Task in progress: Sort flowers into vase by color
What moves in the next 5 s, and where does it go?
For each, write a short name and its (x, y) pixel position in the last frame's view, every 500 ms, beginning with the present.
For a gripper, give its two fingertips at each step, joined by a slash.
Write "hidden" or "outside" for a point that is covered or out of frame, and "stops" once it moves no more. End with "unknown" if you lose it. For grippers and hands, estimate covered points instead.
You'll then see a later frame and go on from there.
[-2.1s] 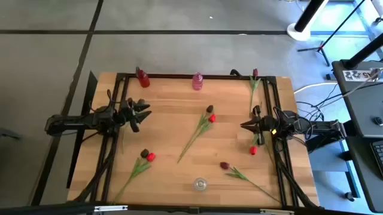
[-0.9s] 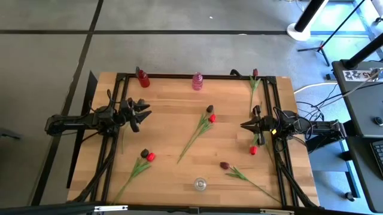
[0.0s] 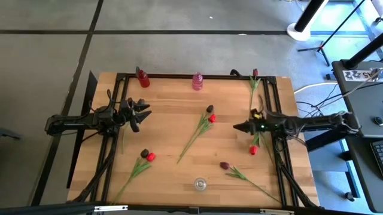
red tulip: (199, 133) (199, 133) (199, 133) (197, 134) (200, 112) (202, 91) (208, 62) (207, 54) (203, 62) (202, 69) (201, 74)
robot's right gripper: (233, 126)/(233, 126) (212, 116)/(213, 116) (208, 120)/(213, 124) (204, 122)/(207, 125) (204, 117)/(204, 117) (210, 79)/(210, 79) (215, 46)/(215, 46) (211, 43)/(211, 43) (203, 58)/(205, 57) (209, 80)/(214, 75) (235, 123)/(241, 118)

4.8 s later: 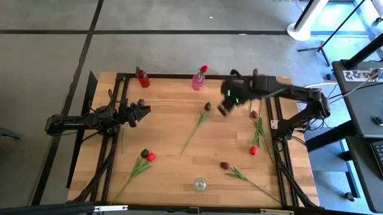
red tulip: (257, 134) (257, 134) (257, 134) (242, 131) (221, 129) (213, 104) (211, 63) (207, 43) (200, 51) stops
purple tulip: (261, 131) (261, 131) (261, 131) (246, 128) (235, 127) (239, 131) (240, 133) stops
purple tulip: (253, 88) (253, 88) (253, 88) (248, 85) (243, 81) stops
robot's left gripper: (150, 107)/(150, 110) (143, 104)/(141, 110) (143, 105)/(139, 111) (146, 100)/(144, 106) (145, 93)/(144, 99) (145, 94)/(144, 99) (146, 91)/(147, 96) (147, 87)/(148, 92) (150, 90)/(151, 94) stops
robot's right gripper: (224, 106)/(230, 101) (254, 144)/(252, 136) (257, 150)/(251, 145) (248, 148)/(247, 147) (220, 141)/(220, 140) (206, 123)/(206, 123) (212, 46)/(212, 46) (209, 36)/(209, 36) (203, 40)/(203, 40) (202, 42)/(203, 42) (203, 43)/(203, 43)

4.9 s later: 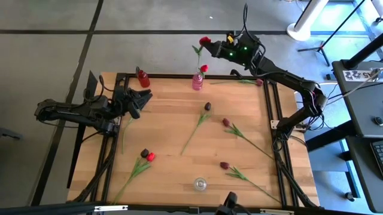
red tulip: (200, 52) (200, 50) (200, 51) (198, 54) (199, 56) (200, 59) (201, 62) (201, 64) (202, 67) (204, 67) (205, 67)
robot's left gripper: (151, 91)/(152, 95) (151, 91)/(152, 95) (151, 91)/(152, 95) (151, 91)/(152, 95) (151, 91)/(152, 95) (151, 91)/(152, 95) (155, 97)/(157, 102) (155, 108)/(159, 115) (148, 122)/(152, 128) (147, 132)/(149, 138) (142, 142)/(145, 148)
robot's right gripper: (203, 42)/(203, 42) (204, 40)/(204, 40) (204, 40)/(204, 40) (201, 44)/(201, 44) (201, 44)/(202, 44) (202, 46)/(203, 46) (202, 60)/(204, 60) (209, 63)/(214, 58) (207, 62)/(213, 56) (210, 52)/(217, 48) (215, 56)/(222, 51)

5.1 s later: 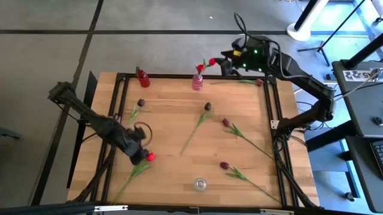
red tulip: (136, 173) (136, 173) (136, 173) (136, 173) (145, 164) (165, 141) (186, 119) (193, 112) (197, 109) (211, 71) (217, 35)
robot's left gripper: (142, 149)/(145, 155) (145, 166)/(150, 170) (145, 163)/(151, 167) (141, 156)/(147, 160) (150, 155)/(153, 157) (159, 149)/(159, 149) (186, 117)/(186, 117) (197, 102)/(197, 102) (198, 102)/(198, 102) (180, 97)/(180, 100) (158, 93)/(159, 97)
robot's right gripper: (215, 59)/(222, 53) (222, 72)/(226, 63) (234, 93)/(237, 83) (233, 99)/(237, 89) (231, 102)/(235, 93) (229, 101)/(233, 91) (234, 109)/(233, 96) (213, 117)/(212, 105) (194, 112)/(195, 104) (196, 91)/(196, 91) (224, 17)/(224, 17)

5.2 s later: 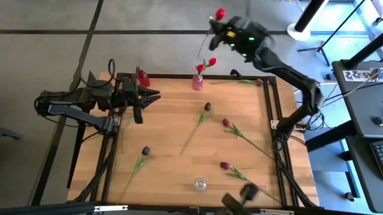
red tulip: (212, 27) (202, 41) (201, 47) (200, 55) (197, 59) (193, 60) stops
black tulip: (137, 169) (137, 169) (137, 169) (137, 169) (137, 169) (137, 169) (137, 169) (137, 169) (139, 168) (170, 145) (180, 146)
robot's left gripper: (159, 92)/(160, 96) (159, 85)/(159, 88) (157, 91)/(158, 93) (150, 108)/(151, 110) (140, 144)/(141, 146) (127, 164)/(132, 168) (131, 158)/(138, 161) (140, 157)/(146, 159) (149, 156)/(149, 156) (174, 132)/(175, 132) (182, 139)/(182, 139)
robot's right gripper: (211, 21)/(211, 21) (200, 35)/(200, 35) (200, 42)/(200, 42) (203, 55)/(207, 50) (205, 47)/(212, 37) (221, 96)/(222, 83) (234, 135)/(236, 123) (226, 142)/(229, 131) (221, 145)/(225, 134) (208, 158)/(211, 148) (190, 166)/(190, 154)

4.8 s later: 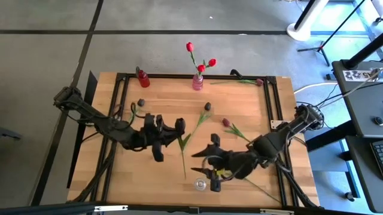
black tulip: (182, 143) (178, 149) (178, 150) (176, 153) (177, 152) (187, 149) (197, 157) (202, 172) stops
robot's left gripper: (183, 131)/(183, 131) (179, 141)/(179, 142) (179, 144)/(179, 145) (177, 151)/(177, 152) (178, 151)/(177, 152) (175, 144)/(174, 149) (164, 156)/(162, 164) (159, 166)/(156, 173) (166, 165)/(164, 172) (177, 158)/(176, 164) (188, 142)/(189, 147)
robot's right gripper: (192, 169)/(193, 158) (185, 163)/(186, 152) (179, 152)/(181, 142) (180, 162)/(181, 151) (173, 155)/(175, 144) (177, 145)/(177, 145) (198, 172)/(198, 171) (192, 171)/(192, 171) (197, 178)/(197, 178) (195, 175)/(195, 175) (195, 174)/(195, 174)

